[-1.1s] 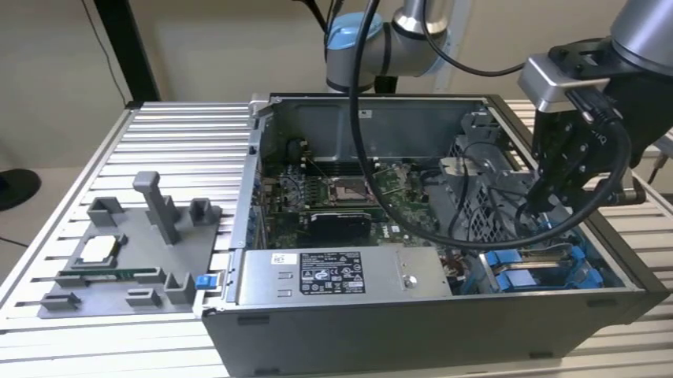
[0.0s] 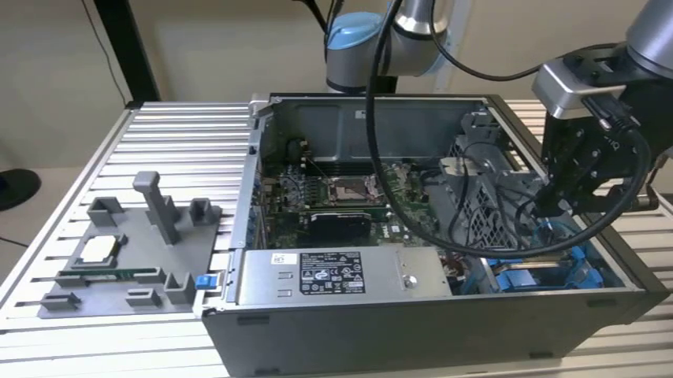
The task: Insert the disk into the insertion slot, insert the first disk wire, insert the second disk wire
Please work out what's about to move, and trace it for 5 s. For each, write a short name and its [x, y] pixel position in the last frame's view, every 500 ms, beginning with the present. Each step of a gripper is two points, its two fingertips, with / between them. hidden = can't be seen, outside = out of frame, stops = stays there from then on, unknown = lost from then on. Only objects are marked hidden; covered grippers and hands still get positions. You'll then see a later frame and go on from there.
black disk power cable: [512, 196] [515, 195] [518, 194] [522, 193] [525, 192] [528, 195] [530, 197] [533, 200] [533, 200] [531, 201] [528, 203]
gripper: [544, 207]/[544, 207] [550, 210]/[550, 210] [556, 212]/[556, 212] [562, 214]/[562, 214] [563, 217]/[563, 217] [562, 221]/[562, 221] [565, 228]/[565, 228] [571, 239]/[571, 239] [570, 240]/[570, 240] [565, 239]/[565, 239] [557, 238]/[557, 238]

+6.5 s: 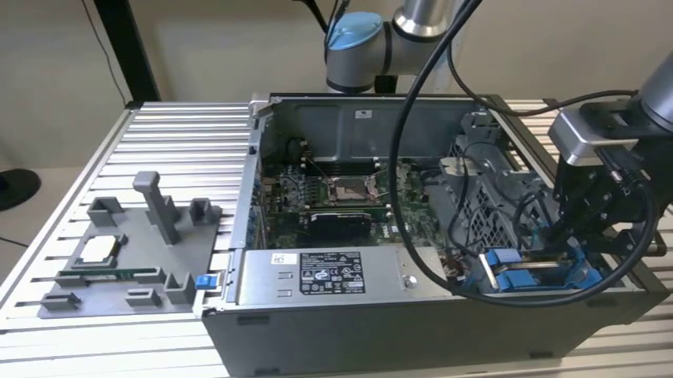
gripper: [553, 243]/[553, 243] [554, 243]/[554, 243] [554, 243]/[554, 243] [553, 245]/[553, 245] [551, 248]/[551, 248] [549, 250]/[549, 250] [556, 240]/[556, 240] [567, 228]/[567, 228] [575, 219]/[575, 219] [591, 217]/[591, 217] [589, 213]/[589, 213]

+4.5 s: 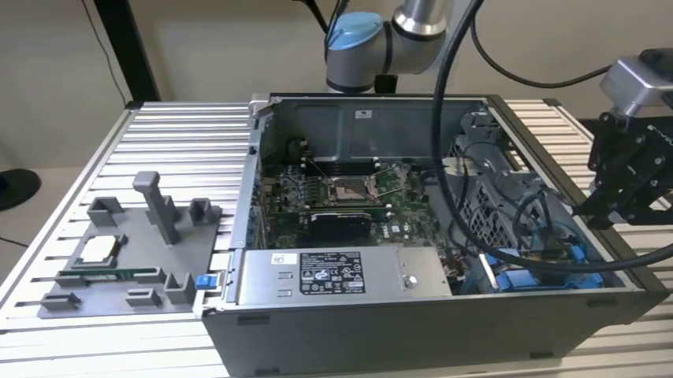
gripper: [591, 217]/[591, 217] [589, 213]/[589, 213] [587, 210]/[587, 210] [575, 172]/[621, 235] [575, 172]/[622, 235] [572, 173]/[619, 235] [569, 173]/[617, 234] [568, 173]/[617, 233] [566, 172]/[616, 232] [564, 172]/[612, 232] [570, 185]/[597, 220]

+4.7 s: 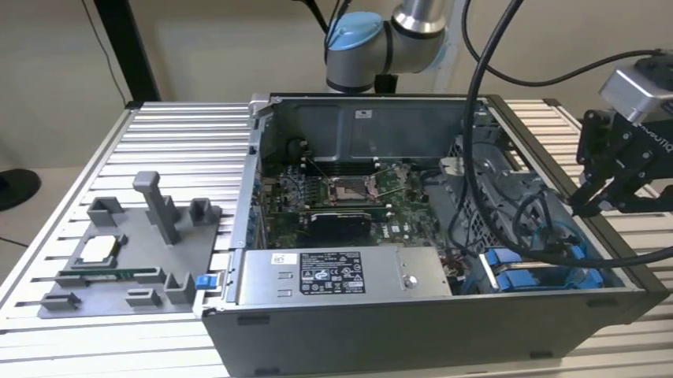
thin black disk data cable: [540, 193] [540, 193] [540, 190] [536, 184] [528, 182] [516, 182] [505, 184] [505, 190] [508, 197] [510, 201] [511, 204]
gripper: [564, 171]/[612, 232] [578, 205]/[578, 205] [578, 203]/[578, 203] [579, 193]/[579, 193] [566, 191]/[566, 191] [549, 192]/[549, 192] [534, 194]/[534, 194] [537, 205]/[537, 205] [543, 219]/[543, 219] [545, 221]/[545, 221] [545, 224]/[545, 224]

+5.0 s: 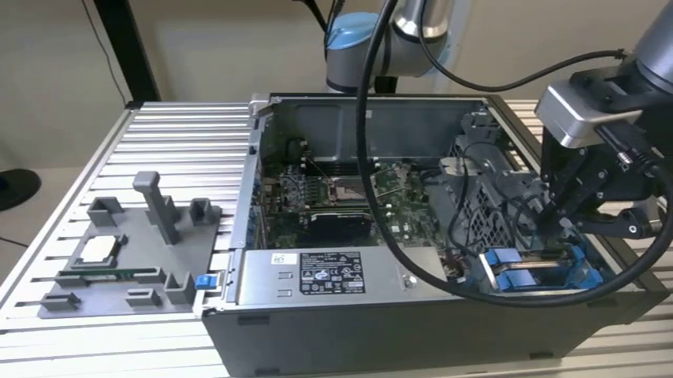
gripper: [545, 224]/[545, 224] [544, 228]/[544, 228] [544, 231]/[544, 231] [547, 233]/[547, 233] [547, 236]/[547, 236] [546, 239]/[546, 239] [545, 241]/[545, 241] stops

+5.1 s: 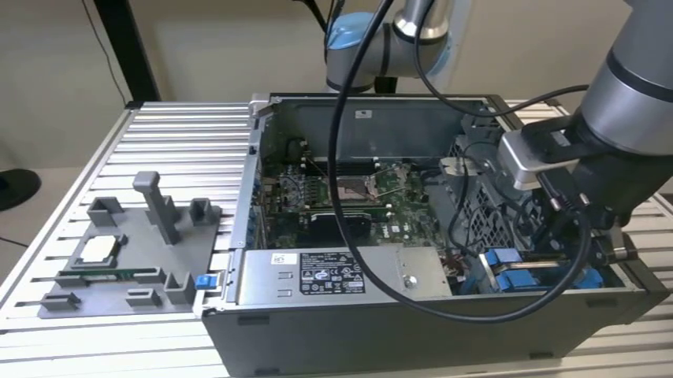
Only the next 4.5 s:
gripper: [542, 243]/[542, 243] [541, 244]/[541, 244] [540, 243]/[540, 243] [539, 245]/[539, 245] [537, 248]/[537, 248] [528, 204]/[566, 271] [537, 190]/[578, 258] [547, 175]/[591, 244] [550, 170]/[595, 240] [550, 170]/[595, 240]

